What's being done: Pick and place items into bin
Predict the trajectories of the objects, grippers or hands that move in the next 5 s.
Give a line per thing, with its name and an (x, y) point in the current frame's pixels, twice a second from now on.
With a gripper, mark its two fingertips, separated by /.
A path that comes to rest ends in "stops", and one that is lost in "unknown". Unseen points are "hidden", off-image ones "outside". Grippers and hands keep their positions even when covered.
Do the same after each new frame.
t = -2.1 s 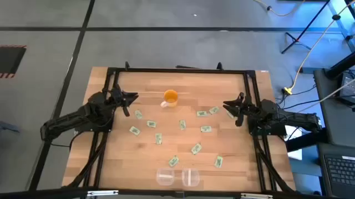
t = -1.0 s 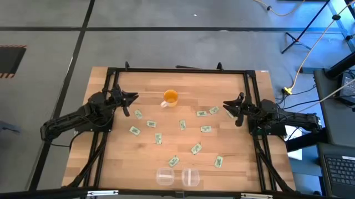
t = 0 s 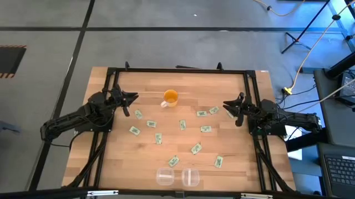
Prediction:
robot's left gripper: (138, 94)/(138, 96) (138, 94)/(138, 96) (138, 94)/(138, 96) (138, 94)/(138, 96) (138, 94)/(139, 96) (138, 94)/(138, 96) (138, 95)/(139, 97) (140, 100)/(140, 105) (150, 110)/(150, 116) (164, 134)/(162, 139) (170, 150)/(166, 154)

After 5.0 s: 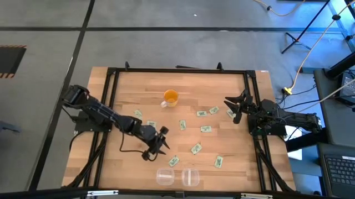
small green packet: (174, 161) (174, 161) (174, 161) (174, 161) (174, 161) (174, 160) (174, 159) (174, 158) (173, 154) (170, 156) (166, 168)
robot's left gripper: (170, 150)/(166, 154) (170, 160)/(166, 164) (170, 159)/(166, 162) (173, 160)/(169, 163) (174, 160)/(170, 163) (173, 161)/(169, 164) (171, 162)/(170, 163) (172, 159)/(170, 160) (171, 157)/(171, 157) (171, 152)/(171, 152) (163, 172)/(163, 172)

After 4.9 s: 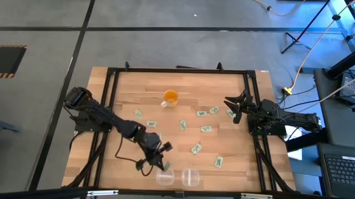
small green packet: (166, 167) (165, 174) stops
robot's left gripper: (164, 170)/(164, 170) (163, 176)/(163, 176) (165, 178)/(165, 178) (167, 176)/(165, 177) (162, 156)/(161, 158) (158, 138)/(157, 141) (154, 133)/(153, 135) (155, 126)/(154, 128) stops
robot's right gripper: (224, 101)/(225, 98) (224, 101)/(225, 98) (223, 102)/(224, 99) (223, 102)/(224, 99) (222, 106)/(223, 103) (215, 118)/(214, 114) (217, 151)/(217, 146) (218, 168)/(218, 164) (219, 171)/(220, 166) (220, 170)/(220, 165) (220, 167)/(220, 164)

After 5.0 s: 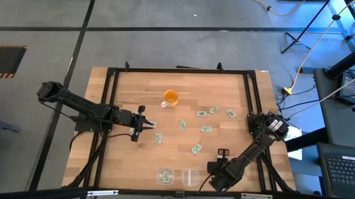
small green packet: (219, 161) (218, 160) (204, 166) hidden hidden hidden hidden (188, 180) stops
robot's right gripper: (220, 167)/(220, 164) (220, 166)/(220, 166) (202, 169)/(202, 168) (190, 182)/(190, 182) (193, 181)/(193, 181) (192, 182)/(193, 181) (192, 182)/(193, 179) (201, 158)/(202, 155) (202, 145)/(203, 142) (199, 144)/(200, 142) (197, 144)/(198, 142)

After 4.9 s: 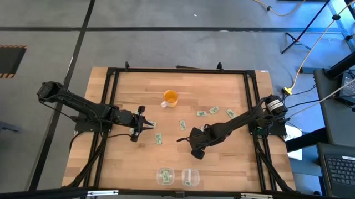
robot's left gripper: (153, 126)/(153, 128) (153, 126)/(153, 128) (153, 126)/(153, 128) (153, 126)/(153, 128) (153, 126)/(153, 128) (153, 126)/(153, 128) (153, 126)/(153, 128) (153, 126)/(153, 128) (153, 126)/(153, 128) (153, 130)/(152, 134) (158, 136)/(157, 140)
robot's right gripper: (197, 144)/(198, 142) (197, 145)/(199, 142) (197, 148)/(199, 144) (197, 147)/(199, 144) (199, 146)/(199, 145) (191, 150)/(191, 149) (195, 168)/(195, 168) (194, 175)/(194, 175) (194, 176)/(195, 174) (196, 163)/(197, 159) (196, 149)/(197, 145)

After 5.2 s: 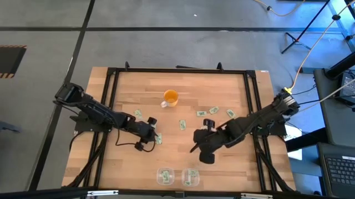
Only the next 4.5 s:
small green packet: (158, 139) (159, 139) (160, 138) (159, 140) (159, 151) (165, 169) (165, 175) stops
robot's left gripper: (158, 137)/(156, 140) (159, 137)/(157, 140) (158, 138)/(158, 139) (156, 141)/(156, 141) (159, 151)/(159, 151) (164, 168)/(164, 168) (165, 176)/(165, 176) (165, 171)/(163, 172) (156, 143)/(155, 146) (153, 135)/(152, 137)
robot's right gripper: (197, 145)/(197, 140) (197, 139)/(197, 134) (195, 137)/(195, 132) (195, 136)/(195, 132) (199, 135)/(198, 131) (199, 134)/(199, 130) (199, 134)/(199, 130) (199, 134)/(199, 131) (204, 131)/(205, 128) (210, 130)/(210, 127)

